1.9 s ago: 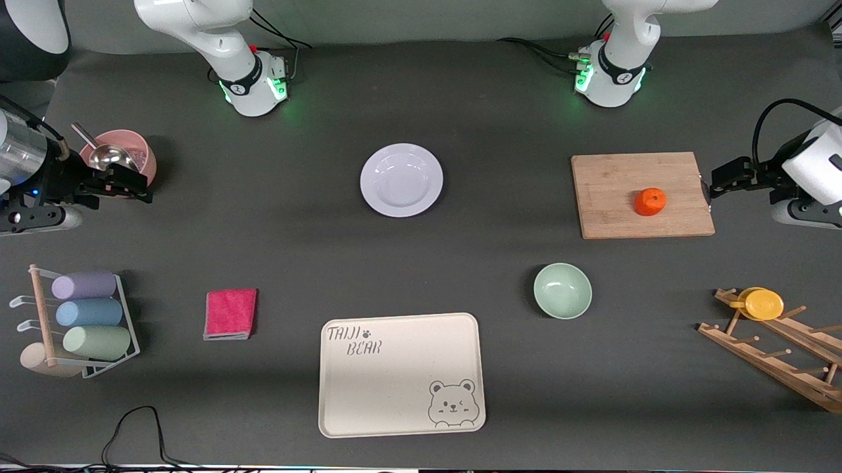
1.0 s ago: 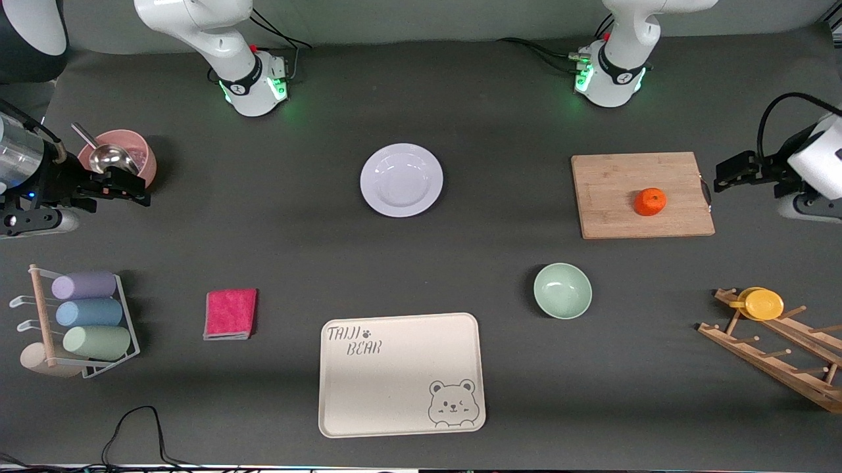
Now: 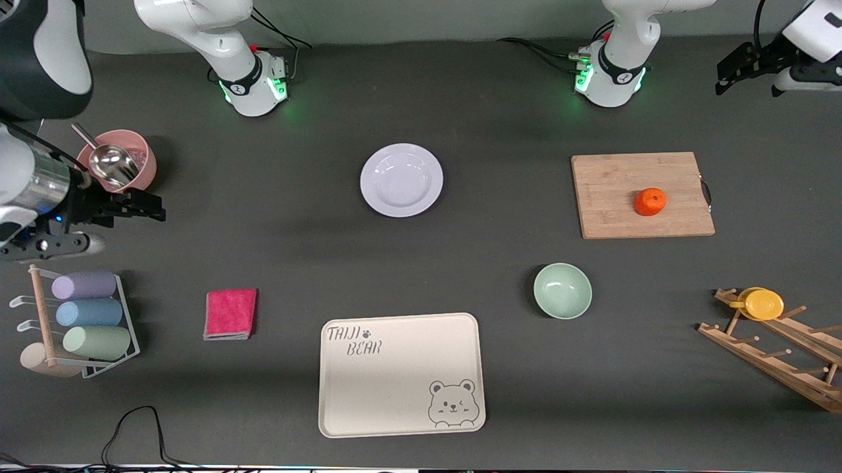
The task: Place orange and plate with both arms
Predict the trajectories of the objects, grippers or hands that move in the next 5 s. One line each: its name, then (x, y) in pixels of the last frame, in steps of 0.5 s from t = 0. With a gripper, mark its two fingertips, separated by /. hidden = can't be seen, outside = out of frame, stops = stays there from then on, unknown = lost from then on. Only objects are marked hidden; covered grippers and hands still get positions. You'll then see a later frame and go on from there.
orange: (650, 201) (650, 201) (650, 201) (650, 201) (650, 201) (652, 201) (665, 201) (679, 201) (644, 190) (558, 168) (472, 146)
robot's left gripper: (719, 91)/(771, 93) (678, 138)/(721, 141) (648, 169)/(686, 172) (638, 187)/(674, 190) (633, 196)/(668, 198) (631, 199)/(665, 201) (633, 204)/(659, 205) (640, 208)/(666, 210) (696, 184)/(729, 185) (624, 169)/(658, 166) (469, 147)/(500, 139)
robot's right gripper: (114, 222)/(162, 216) (158, 260)/(204, 252) (175, 267)/(219, 259) (211, 257)/(247, 254) (221, 252)/(248, 254) (220, 252)/(247, 254) (224, 251)/(249, 254) (225, 251)/(250, 254) (233, 249)/(256, 252) stops

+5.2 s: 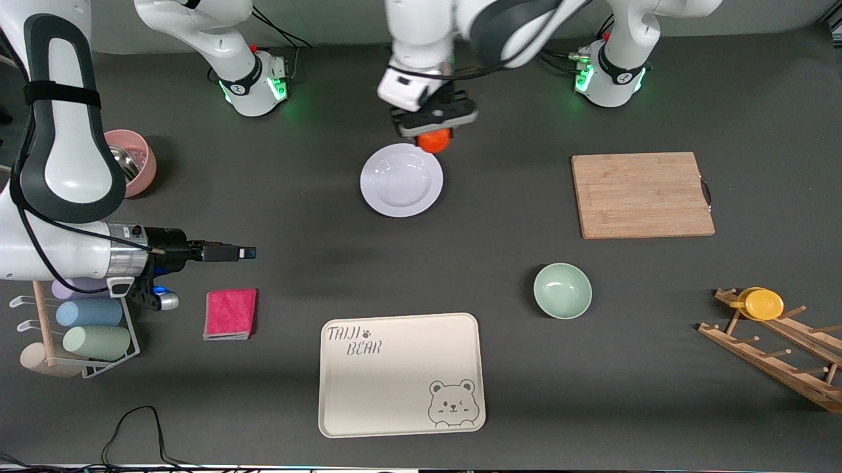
orange: (433, 135) (421, 153) (408, 170) (404, 179) stops
robot's left gripper: (416, 142)/(446, 135) (380, 152)/(406, 144) (389, 176)/(412, 170) (393, 186)/(416, 180) (388, 188)/(419, 180) (396, 162)/(434, 151) (508, 158)/(556, 142) (632, 197)/(683, 183) (707, 205)/(760, 196) (719, 207)/(774, 203) (711, 211)/(767, 208)
robot's right gripper: (232, 249)/(254, 253) (237, 247)/(259, 251) (243, 245)/(259, 249) (242, 245)/(258, 249) (242, 245)/(258, 249) (241, 246)/(257, 248) (240, 246)/(255, 248) (251, 240)/(265, 241) (259, 239)/(270, 237) (269, 237)/(275, 236) (275, 231)/(277, 231)

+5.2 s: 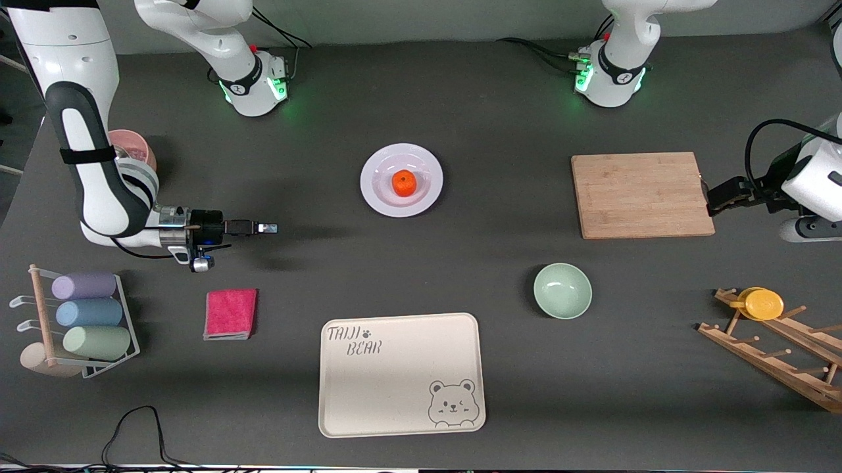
orange: (404, 184) (404, 184) (404, 184) (404, 184) (404, 184) (404, 184) (404, 184) (404, 184) (407, 187) (408, 196) (406, 214)
pale lavender plate: (401, 180) (401, 180) (401, 180) (401, 180) (401, 180) (401, 180) (401, 180) (401, 180) (404, 180) (406, 189) (405, 206)
robot's right gripper: (276, 229)/(278, 228) (293, 209)/(294, 206) (316, 191)/(317, 186) (336, 186)/(339, 177) (350, 184)/(354, 175) (357, 182)/(361, 172) (367, 181)/(372, 171) (372, 182)/(374, 179) (376, 181)/(376, 180) (377, 190)/(377, 189) (375, 206)/(375, 206)

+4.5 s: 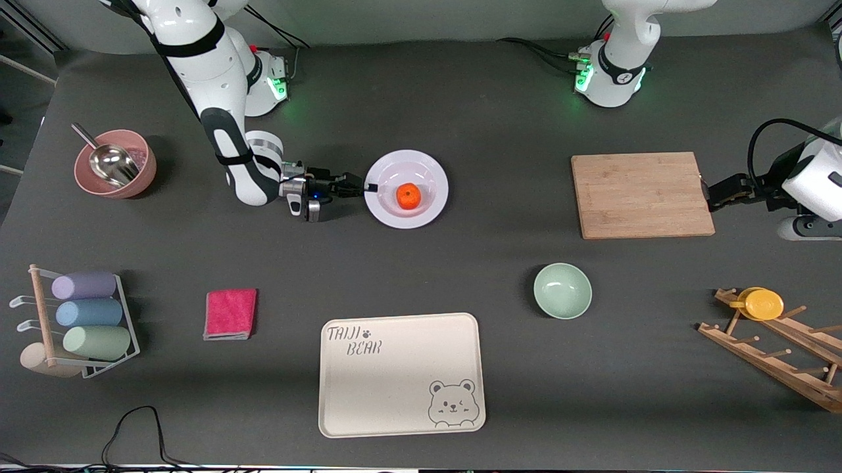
orange: (408, 196) (406, 214) (403, 238) (395, 295) (384, 358) (384, 382) stops
pale lavender plate: (407, 189) (405, 206) (401, 230) (393, 283) (383, 344) (383, 369) stops
robot's right gripper: (377, 190)/(377, 189) (375, 206)/(376, 206) (367, 222)/(367, 222) (355, 276)/(355, 276) (340, 345)/(341, 346) (347, 362)/(347, 362) (352, 359)/(352, 359) (358, 358)/(358, 359) (348, 363)/(349, 363) (340, 365)/(343, 366) (310, 368)/(321, 367)

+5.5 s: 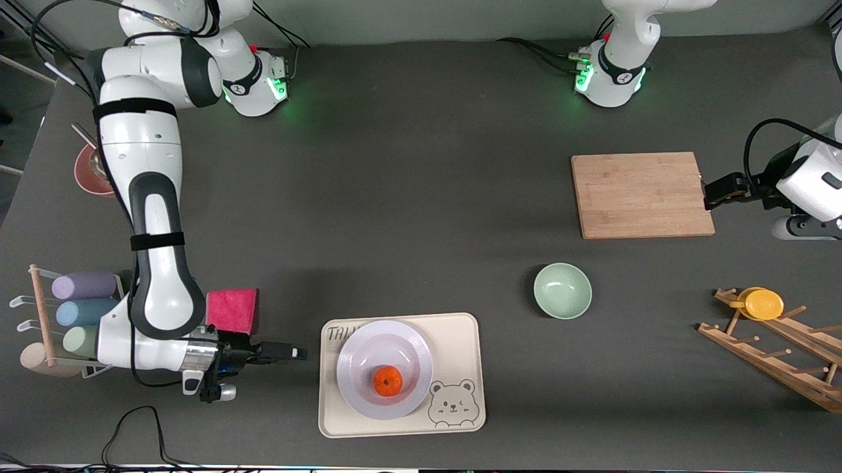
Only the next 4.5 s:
robot's right gripper: (288, 358)/(305, 355) (238, 335)/(264, 325) (188, 306)/(224, 294) (157, 277)/(198, 264) (123, 257)/(167, 247) (118, 244)/(163, 235) (118, 237)/(164, 231) (101, 219)/(148, 212) (113, 201)/(158, 193) (114, 201)/(158, 193)

